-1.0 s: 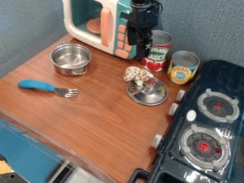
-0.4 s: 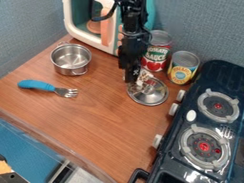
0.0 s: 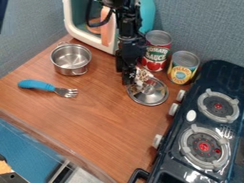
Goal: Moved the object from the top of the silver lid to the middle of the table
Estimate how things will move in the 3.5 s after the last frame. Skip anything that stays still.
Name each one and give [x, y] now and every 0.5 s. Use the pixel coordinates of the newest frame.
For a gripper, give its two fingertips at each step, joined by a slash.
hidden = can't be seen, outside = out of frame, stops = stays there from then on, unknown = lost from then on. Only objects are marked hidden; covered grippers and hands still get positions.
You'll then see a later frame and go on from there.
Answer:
leopard plush toy: [138, 76] [140, 76] [136, 73] [126, 66] [109, 83] [97, 109] [92, 112] [89, 111]
black robot gripper: [128, 84]/[129, 71] [128, 80]/[129, 74] [122, 78]/[124, 73] [111, 73]/[113, 67] [92, 90]/[95, 84] [81, 114]/[83, 107] [77, 115]/[79, 106] [75, 104]/[77, 91]

